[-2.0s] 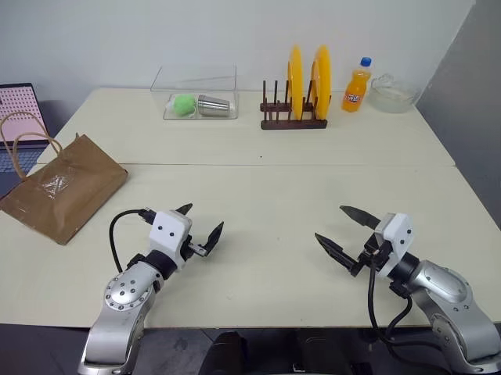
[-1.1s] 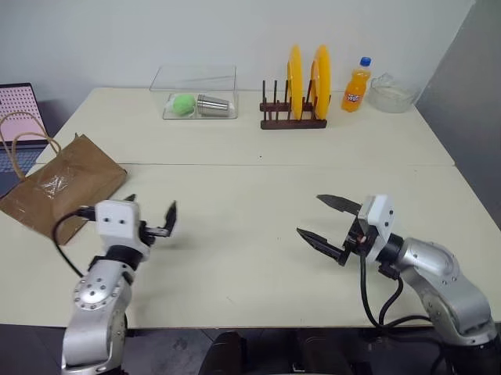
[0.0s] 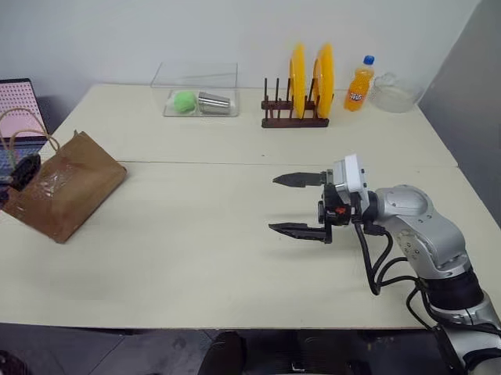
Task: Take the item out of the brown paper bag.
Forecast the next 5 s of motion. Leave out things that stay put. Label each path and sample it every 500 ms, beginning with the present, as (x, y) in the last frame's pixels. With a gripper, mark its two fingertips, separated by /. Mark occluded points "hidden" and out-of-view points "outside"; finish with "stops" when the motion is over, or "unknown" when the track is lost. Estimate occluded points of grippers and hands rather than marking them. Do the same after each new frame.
brown paper bag: (63, 184) (61, 184) (71, 177) (87, 165) (140, 153) (195, 150) (250, 146) (257, 149) (250, 156) (248, 156) (245, 156)
left gripper: (2, 152)/(39, 155) (32, 141)/(42, 143) (53, 118)/(55, 122) (74, 88)/(76, 92) (139, 72)/(140, 76) (202, 69)/(203, 74) (265, 67)/(265, 71) (273, 79)/(274, 83) (261, 94)/(263, 98) (241, 95)/(260, 120) (200, 104)/(219, 130)
right gripper: (272, 180)/(268, 225) (269, 182)/(265, 228) (273, 184)/(268, 230) (280, 188)/(274, 233) (292, 193)/(283, 236) (305, 196)/(291, 233) (319, 199)/(299, 230) (320, 196)/(297, 225) (319, 189)/(294, 217) (317, 183)/(291, 209) (312, 177)/(288, 206)

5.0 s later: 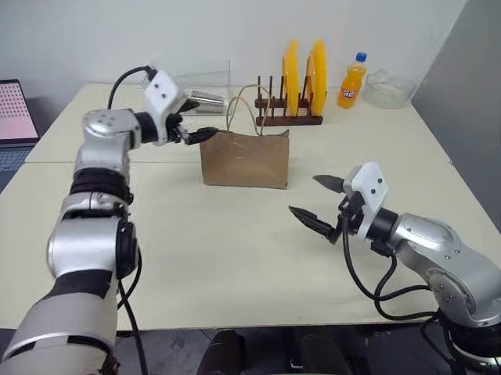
brown paper bag: (245, 156) (248, 156) (243, 157) (242, 160) (239, 174) (237, 203) (242, 204) (242, 204) (242, 204) (243, 203) (242, 197)
left gripper: (200, 104)/(219, 130) (174, 166)/(203, 185) (178, 173)/(210, 194) (197, 178)/(227, 202) (211, 210)/(235, 238) (215, 223)/(231, 256) (218, 214)/(213, 257) (240, 228)/(227, 265) (247, 236)/(235, 261) (254, 240)/(252, 248) (256, 223)/(256, 227)
right gripper: (312, 177)/(288, 206) (296, 123)/(296, 129) (276, 109)/(272, 123) (272, 129)/(270, 144) (270, 156)/(269, 162) (269, 181)/(267, 191) (289, 213)/(286, 246) (293, 228)/(285, 260) (295, 233)/(287, 264) (297, 240)/(292, 274) (282, 249)/(283, 279)

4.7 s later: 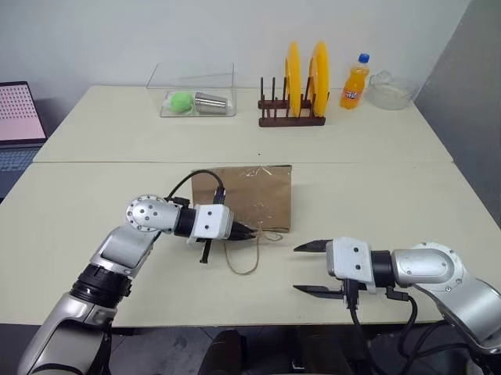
brown paper bag: (242, 200) (242, 196) (241, 192) (241, 189) (242, 187) (242, 185) (243, 183) (242, 180) (242, 182) stops
left gripper: (256, 232)/(256, 236) (256, 216)/(256, 220) (255, 201)/(255, 205) (256, 185)/(255, 189) (255, 165)/(254, 169) (254, 145)/(253, 149) (257, 133)/(256, 137) (257, 127)/(256, 130) stops
right gripper: (294, 250)/(293, 286) (275, 249)/(276, 275) (256, 248)/(260, 263) (251, 250)/(253, 255) (256, 247)/(258, 255) (260, 244)/(263, 255) (251, 216)/(253, 232) (228, 179)/(229, 199) (235, 178)/(235, 201) (244, 177)/(244, 201) (249, 180)/(249, 201)

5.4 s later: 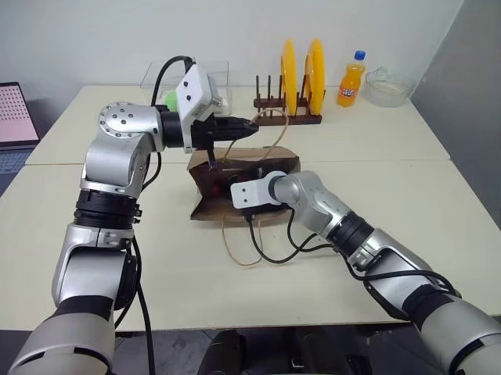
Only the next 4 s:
brown paper bag: (243, 184) (241, 192) (235, 187) (234, 186) (233, 186) (233, 186) (235, 186) (233, 180) (233, 175)
cola bottle with red cap: (247, 190) (241, 188) (224, 191) (285, 155) (338, 170) (347, 192) stops
left gripper: (259, 125)/(258, 129) (255, 127)/(254, 130) (254, 129)/(254, 133) (254, 130)/(253, 134) (254, 130)/(253, 134) (254, 131)/(253, 135) (253, 132)/(253, 135) (244, 118)/(250, 135) (199, 105)/(220, 136)
right gripper: (249, 180)/(249, 200) (239, 177)/(240, 201) (229, 173)/(230, 211) (288, 135)/(281, 178) (341, 157)/(333, 186) (351, 177)/(348, 203) (355, 167)/(349, 202) (330, 170)/(311, 206) (312, 171)/(286, 204)

